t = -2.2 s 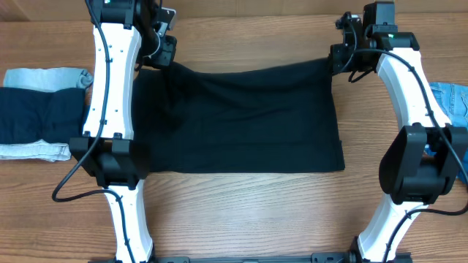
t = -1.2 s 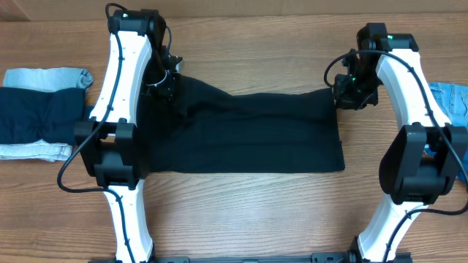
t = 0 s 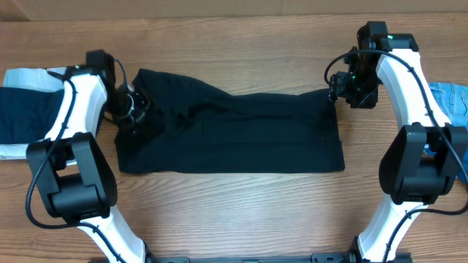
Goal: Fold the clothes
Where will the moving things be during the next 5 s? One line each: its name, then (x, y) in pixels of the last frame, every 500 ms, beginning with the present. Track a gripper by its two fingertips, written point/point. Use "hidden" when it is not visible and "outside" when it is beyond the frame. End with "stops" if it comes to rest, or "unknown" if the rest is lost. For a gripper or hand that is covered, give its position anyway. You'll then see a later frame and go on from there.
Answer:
black shirt: (227, 129) (227, 129) (227, 129) (227, 129) (227, 129) (227, 129) (228, 129) (232, 126) (236, 126) (237, 126) (240, 125)
robot's left gripper: (150, 131)/(164, 116) (162, 137)/(170, 125) (170, 135)/(175, 128) (161, 132)/(161, 132) (140, 134)/(141, 134) (127, 141)/(138, 128) (167, 126)/(172, 125) (169, 139)/(173, 139) (171, 133)/(174, 132) (175, 92)/(180, 91) (178, 95)/(179, 94)
robot's right gripper: (328, 104)/(351, 107) (329, 104)/(351, 107) (329, 104)/(350, 107) (329, 105)/(349, 108) (329, 105)/(349, 108) (327, 103)/(349, 107) (321, 107)/(331, 109) (333, 95)/(333, 96) (337, 87)/(349, 91) (312, 109)/(312, 109) (345, 114)/(345, 114)

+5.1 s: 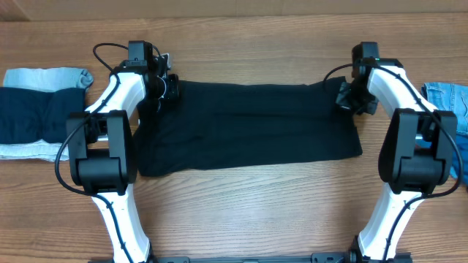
robot's left gripper: (178, 95)/(179, 94) (163, 66)/(170, 65) (113, 90)/(127, 87) (144, 94)/(163, 91) (157, 108)/(175, 106) (159, 109)/(179, 107) (160, 107)/(181, 105) (160, 105)/(182, 103) stops
robot's right gripper: (351, 112)/(351, 112) (340, 94)/(348, 97) (318, 93)/(334, 98) (352, 111)/(370, 120) (349, 129)/(355, 132) (351, 116)/(353, 117) (347, 121)/(355, 124) (351, 122)/(353, 123) (350, 118)/(355, 119) (351, 118)/(362, 122) (351, 124)/(351, 125)

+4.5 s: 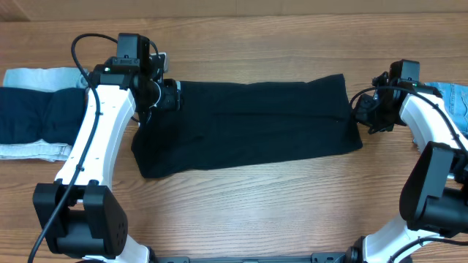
black shirt: (241, 123) (241, 123) (238, 121) (239, 122) (239, 122) (239, 122) (239, 122) (239, 122) (239, 122) (242, 122) (250, 121)
robot's left gripper: (160, 103)/(182, 101) (160, 103)/(182, 101) (160, 104)/(182, 101) (160, 103)/(182, 101) (175, 114)/(181, 113) (179, 124)/(185, 123) (173, 91)/(182, 90) (99, 104)/(131, 95) stops
robot's right gripper: (351, 118)/(362, 122) (351, 124)/(351, 125) (354, 101)/(355, 101) (348, 112)/(356, 116) (342, 136)/(347, 139) (344, 141)/(349, 144) (344, 100)/(369, 111) (339, 108)/(358, 118) (333, 114)/(345, 122) (332, 113)/(343, 121) (339, 119)/(340, 119)

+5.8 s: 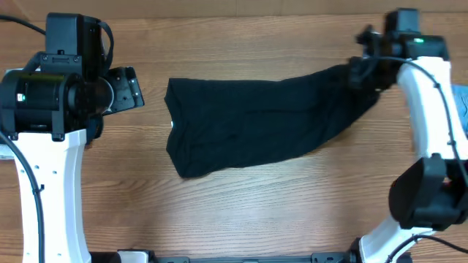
black shirt: (262, 120) (242, 122) (222, 125) stops
robot's left gripper: (95, 101)/(132, 90) (33, 103)/(78, 78) (34, 107)/(80, 80) (34, 108)/(81, 81) (34, 108)/(81, 81) (33, 107)/(81, 80) (41, 102)/(87, 76) (184, 111)/(189, 111) (183, 104)/(188, 103) (189, 98)/(198, 97) (196, 95)/(203, 95)
robot's right gripper: (346, 84)/(346, 84) (248, 100)/(248, 99) (195, 139)/(205, 130) (218, 118)/(224, 115) (223, 143)/(223, 143) (214, 157)/(214, 157) (202, 168)/(202, 168) (257, 92)/(264, 91) (269, 105)/(275, 104) (263, 145)/(264, 144) (269, 154)/(269, 154)

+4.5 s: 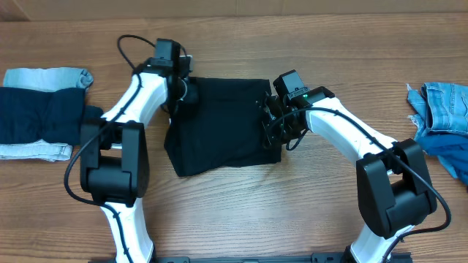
black shirt: (222, 123) (223, 123) (223, 123) (223, 123) (223, 123) (254, 121) (277, 119) (267, 120) (257, 122) (253, 123) (251, 125)
robot's left gripper: (189, 98)/(198, 97) (196, 95)/(203, 95) (157, 60)/(184, 59) (215, 115)/(231, 116) (210, 122)/(228, 122) (207, 124)/(224, 124) (155, 93)/(187, 90) (148, 91)/(184, 87) stops
robot's right gripper: (263, 145)/(264, 144) (269, 154)/(269, 154) (260, 121)/(286, 114) (281, 119)/(304, 122) (259, 125)/(276, 125) (264, 119)/(266, 119) (329, 107)/(329, 107) (260, 119)/(260, 119) (237, 126)/(250, 125) (280, 142)/(280, 142) (250, 146)/(250, 146)

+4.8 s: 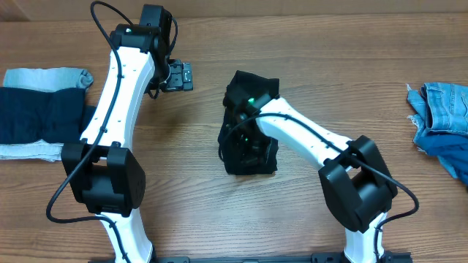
robot's left gripper: (148, 91)/(184, 87) (148, 91)/(184, 87) (148, 91)/(184, 87) (148, 91)/(184, 87) (148, 91)/(184, 87) (148, 91)/(184, 87) (146, 83)/(183, 79) (174, 96)/(207, 86) (213, 141)/(239, 126) (213, 150)/(237, 139) (220, 140)/(244, 129)
robot's right gripper: (251, 167)/(251, 167) (239, 155)/(239, 155) (242, 88)/(242, 88) (243, 87)/(243, 87) (251, 144)/(251, 144) (232, 179)/(233, 179) (292, 87)/(304, 89) (309, 134)/(322, 137) (320, 101)/(344, 116) (312, 126)/(336, 138) (293, 136)/(318, 142)

